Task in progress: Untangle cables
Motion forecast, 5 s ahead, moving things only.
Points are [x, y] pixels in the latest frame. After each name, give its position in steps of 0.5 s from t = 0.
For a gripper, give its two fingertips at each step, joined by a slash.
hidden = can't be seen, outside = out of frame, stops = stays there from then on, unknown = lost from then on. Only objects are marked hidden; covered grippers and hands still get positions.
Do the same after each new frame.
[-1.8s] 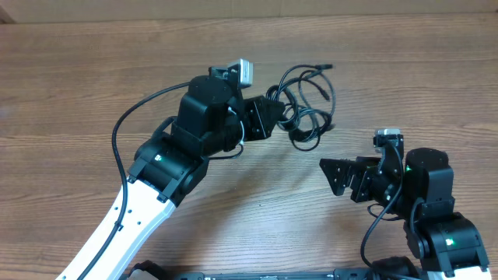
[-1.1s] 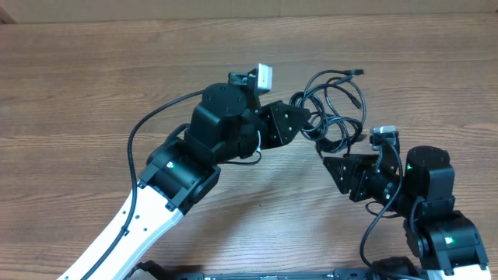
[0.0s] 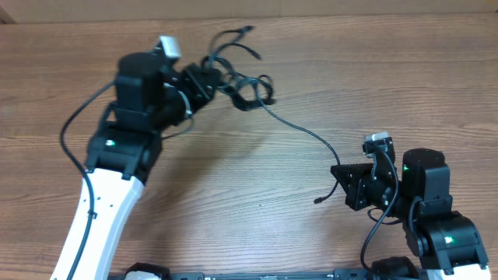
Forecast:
tangled black cable bundle: [247, 89] [216, 85] [194, 90] [211, 99] [240, 116] [269, 140] [263, 155] [261, 194] [272, 194] [286, 187] [293, 186]
robot's left gripper: [215, 72]/[215, 72] [181, 70]/[181, 70] [151, 75]/[151, 75] [184, 86]/[184, 86] [218, 104]/[218, 104] [251, 124]/[251, 124] [245, 141]/[245, 141] [258, 179]/[258, 179] [276, 181]/[276, 181] [290, 171]/[290, 171] [294, 175]/[294, 175]
robot's right gripper: [334, 169]/[334, 169] [337, 171]/[337, 171] [332, 172]/[344, 169] [315, 172]/[346, 160] [304, 180]/[325, 158] [302, 184]/[321, 160] [303, 183]/[321, 160] [303, 183]/[322, 160] [305, 184]/[323, 165] stops

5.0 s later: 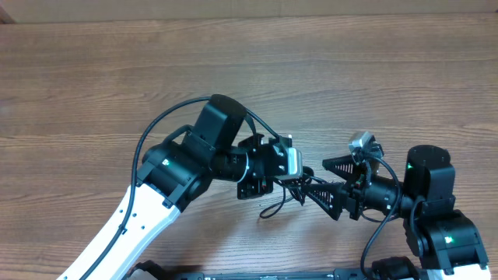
tangled black cable bundle: [293, 186] [300, 190] [296, 176] [300, 148] [298, 163] [293, 174] [281, 158] [269, 147] [256, 145] [275, 155] [286, 159]
robot's left gripper: [294, 175]/[294, 175] [299, 176]/[299, 176] [285, 137]/[301, 180] [250, 136]/[272, 185] [247, 120]/[268, 174] [281, 133]/[283, 192] [288, 162]/[287, 163] [253, 130]/[253, 131] [238, 137]/[239, 137] [268, 156]/[269, 156] [286, 160]/[287, 161]
robot's right gripper: [304, 187]/[322, 164] [309, 178]/[309, 178] [312, 163]/[312, 163] [320, 132]/[320, 131] [320, 143]/[320, 143] [319, 159]/[319, 159] [315, 160]/[314, 158] [302, 154]/[313, 148] [299, 164]/[313, 144] [290, 179]/[300, 145] [284, 173]/[293, 146]

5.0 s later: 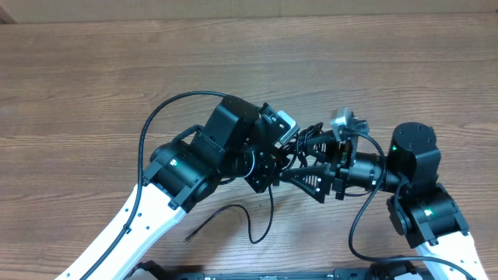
tangled black cable bundle: [286, 159] [286, 159] [286, 159] [288, 159] [278, 159] [267, 157] [258, 154] [249, 151] [269, 157] [268, 156] [261, 152]
robot's left gripper: [286, 160]/[287, 161] [284, 153]/[285, 153] [288, 157]/[288, 158] [289, 151]/[290, 152] [278, 140]/[278, 141] [248, 128]/[248, 128] [231, 122]/[232, 122] [231, 132]/[232, 132] [267, 148]/[267, 148] [269, 148]/[269, 148] [250, 135]/[251, 135]
robot's right gripper: [284, 173]/[293, 146] [278, 180]/[288, 152] [280, 184]/[290, 156] [279, 191]/[286, 164] [281, 197]/[280, 176] [283, 204]/[279, 187] [283, 204]/[279, 189] [276, 187]/[285, 159] [277, 169]/[294, 148] [287, 157]/[287, 157] [280, 174]/[280, 174]

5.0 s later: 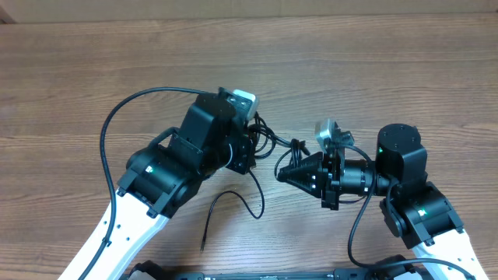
tangled black cable bundle: [261, 152] [261, 155] [260, 158] [250, 156] [240, 153] [232, 150] [230, 147] [239, 149] [251, 161] [263, 173] [268, 185]
robot's left gripper: [250, 135]/[251, 135] [243, 139]/[244, 140] [242, 145]/[243, 145] [232, 128]/[233, 128] [222, 122]/[223, 122] [194, 117]/[195, 117] [201, 124]/[202, 124] [258, 154]/[258, 154] [269, 175]/[269, 175] [256, 167]/[257, 168] [264, 182]/[264, 183]
robot's right gripper: [280, 174]/[280, 174] [278, 176]/[278, 176] [278, 174]/[278, 174] [281, 192]/[281, 192] [281, 199]/[281, 199] [280, 196]/[279, 193] [275, 186]/[285, 158] [275, 189]/[284, 160] [275, 190]/[284, 159] [276, 190]/[288, 162] [279, 198]/[289, 159]

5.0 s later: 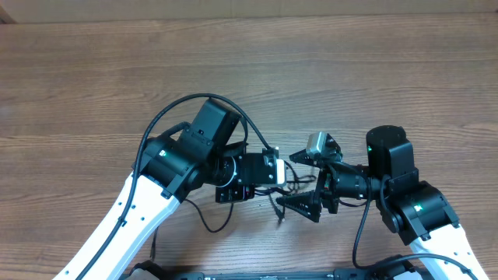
tangled black cable bundle: [268, 185] [272, 196] [272, 192] [274, 157] [284, 124] [290, 110] [294, 110] [294, 113] [285, 121] [256, 143] [251, 156]
robot's left gripper: [264, 182]/[264, 183] [282, 178]/[282, 184] [261, 138]/[276, 183] [231, 127]/[264, 160] [234, 136]/[266, 137] [252, 124]/[277, 112] [275, 102]/[293, 90] [284, 97]/[288, 93] [285, 99]/[285, 99] [251, 130]/[251, 130] [248, 142]/[248, 142]
robot's right gripper: [279, 198]/[289, 159] [283, 188]/[283, 187] [282, 178]/[282, 178] [279, 146]/[279, 146] [292, 106]/[292, 106] [304, 90]/[304, 90] [304, 90]/[304, 90] [301, 93]/[301, 93] [295, 102]/[295, 102] [282, 128]/[296, 123] [280, 157]/[296, 141]

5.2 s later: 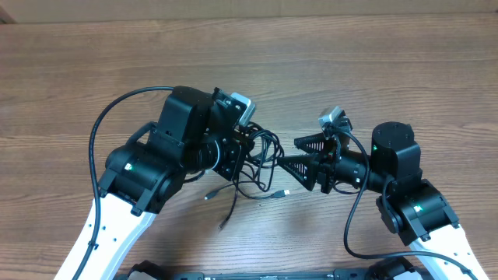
tangled black cable bundle: [255, 159] [261, 160] [262, 157] [263, 156] [265, 157] [264, 155] [258, 151] [252, 148] [249, 148] [243, 148] [235, 149]
robot's left gripper: [252, 145]/[252, 145] [258, 147]/[258, 147] [261, 144]/[261, 144] [232, 123]/[232, 123] [240, 129]/[241, 129] [260, 145]/[260, 145] [245, 135]/[245, 135] [227, 125]/[227, 125] [218, 125]/[218, 125] [211, 122]/[211, 122] [232, 126]/[233, 127]
robot's right gripper: [280, 159]/[294, 142] [283, 154]/[290, 145] [287, 150]/[287, 149] [287, 153]/[287, 153] [282, 172]/[299, 147] [285, 166]/[297, 148] [287, 161]/[287, 161] [287, 164]/[287, 164] [287, 166]/[287, 166] [288, 173]/[288, 173] [279, 187]/[297, 161]

